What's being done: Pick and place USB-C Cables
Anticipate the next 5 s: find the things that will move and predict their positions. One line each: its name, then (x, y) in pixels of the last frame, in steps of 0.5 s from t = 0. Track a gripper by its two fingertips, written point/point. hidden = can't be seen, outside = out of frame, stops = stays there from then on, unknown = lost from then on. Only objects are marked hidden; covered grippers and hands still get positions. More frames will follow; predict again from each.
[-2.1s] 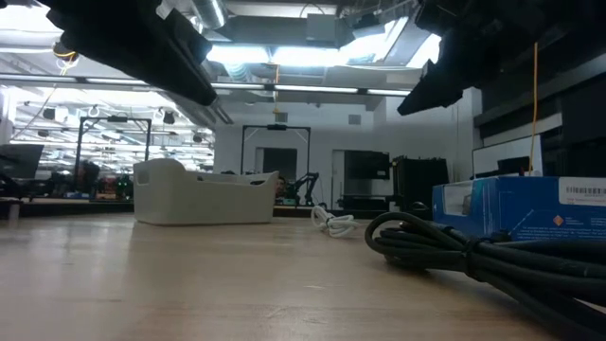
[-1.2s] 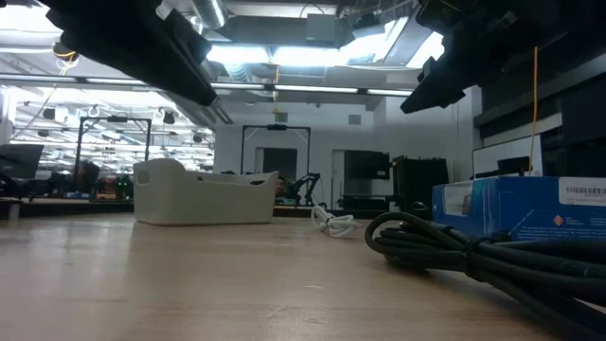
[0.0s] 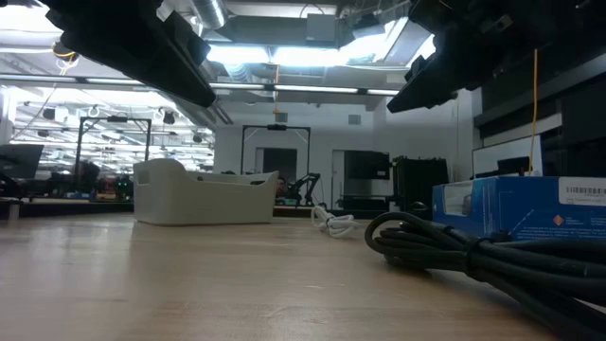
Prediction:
coiled white cable: (334, 222) (334, 222) (334, 222) (334, 222) (334, 222) (334, 222) (335, 223) (336, 222) (304, 184) (271, 136) (246, 139)
robot's left gripper: (212, 101)/(206, 97) (213, 101)/(206, 98) (212, 101)/(205, 98) (212, 101)/(206, 98) (212, 102)/(206, 98) (220, 105)/(215, 103) (228, 111)/(224, 109) (228, 112)/(223, 110) (174, 138)/(167, 137) (145, 47)/(138, 44) (144, 43)/(137, 41)
robot's right gripper: (396, 112)/(388, 119) (391, 73)/(379, 83) (364, 91)/(358, 99) (356, 152)/(350, 154) (323, 200)/(331, 201) (323, 203)/(335, 208) (323, 238)/(336, 241) (340, 248)/(348, 247) (307, 203)/(307, 203) (248, 122)/(248, 122) (236, 109)/(239, 112)

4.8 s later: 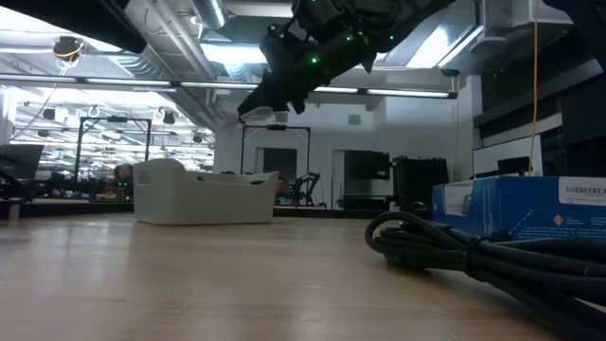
coiled white cable: (259, 114) (228, 177) (228, 177) (230, 182) (235, 188) stops
robot's left gripper: (142, 42)/(135, 40) (145, 44)/(139, 41) (145, 45)/(139, 42) (145, 45)/(139, 42) (145, 45)/(139, 42) (150, 43)/(143, 40) (231, 3)/outside outside outside (460, 15)/(449, 5) (501, 47)/(488, 42)
robot's right gripper: (239, 113)/(240, 114) (241, 94)/(245, 101) (246, 129)/(248, 135) (232, 172)/(235, 175) (244, 149)/(247, 154) (402, 188)/(403, 192) (531, 193)/(516, 194) (480, 91)/(469, 92) outside outside outside

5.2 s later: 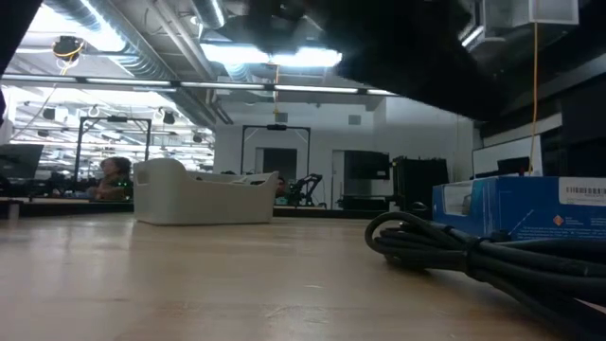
bundled black cable: (502, 265) (499, 265) (488, 261) (490, 260) (491, 260) (491, 260) (491, 260) (491, 260) (491, 260) (490, 260) (470, 241)
robot's left gripper: (508, 104)/(499, 105) (508, 233)/(490, 250) (467, 215)/(456, 231) (460, 126)/(449, 139) (464, 106)/(456, 117) (458, 115)/(448, 125) (457, 151)/(441, 164) (464, 200)/(423, 220) (472, 207)/(442, 226) (480, 263)/(448, 286) (435, 293)/(422, 303)

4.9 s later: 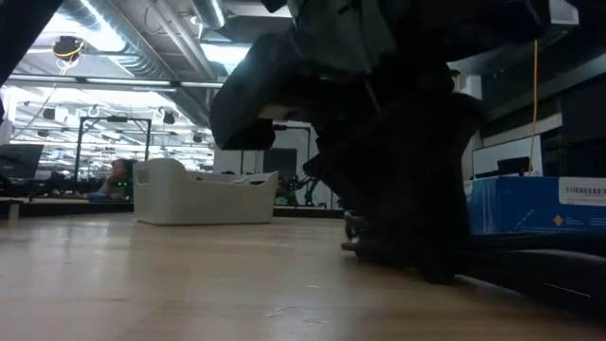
bundled black cable: (487, 260) (411, 178) (277, 68) (217, 129) (215, 134) (212, 140) (211, 150) (220, 185) stops
robot's left gripper: (453, 283)/(431, 300) (402, 179)/(399, 182) (283, 72)/(283, 72) (211, 141)/(212, 141) (215, 156)/(217, 157) (212, 154)/(215, 156) (207, 150)/(210, 152) (199, 137)/(203, 140) (221, 85)/(227, 81) (196, 41)/(191, 31) (150, 10)/(141, 1)

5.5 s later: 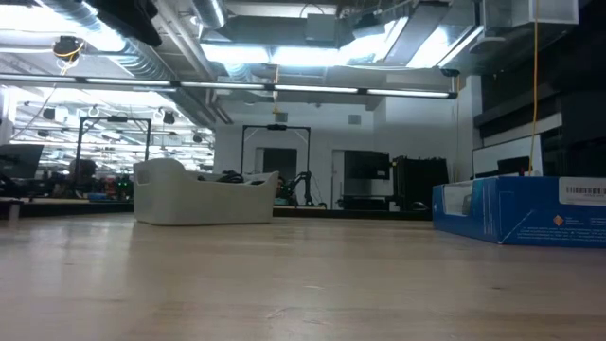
robot's left gripper: (162, 41)/(151, 29) (154, 27)/(139, 13) outside (158, 17)/outside (144, 31)/(132, 14) (150, 56)/(140, 43) (150, 67)/(140, 55) (149, 69)/(139, 57) (149, 103)/(141, 95) (161, 109)/(155, 103) (161, 118)/(152, 112)
robot's right gripper: (564, 91)/(553, 105) outside outside outside/(486, 5) (523, 30)/(505, 43) (542, 44)/(522, 57) (538, 63)/(519, 74) (533, 81)/(515, 91) (534, 84)/(516, 94) stops

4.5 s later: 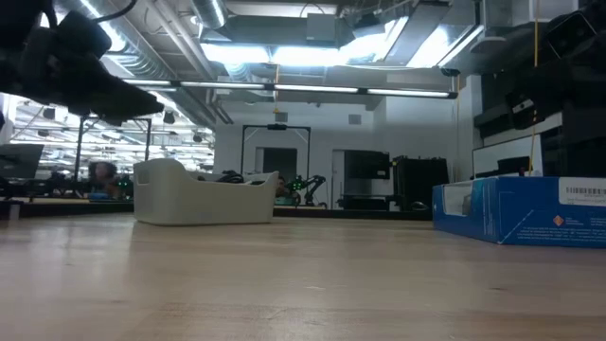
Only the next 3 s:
robot's left gripper: (161, 109)/(155, 103) (161, 118)/(152, 112) stops
robot's right gripper: (535, 84)/(516, 94) (535, 88)/(517, 99) (524, 93)/(508, 102) (506, 83)/(493, 92) (486, 94)/(477, 103) stops

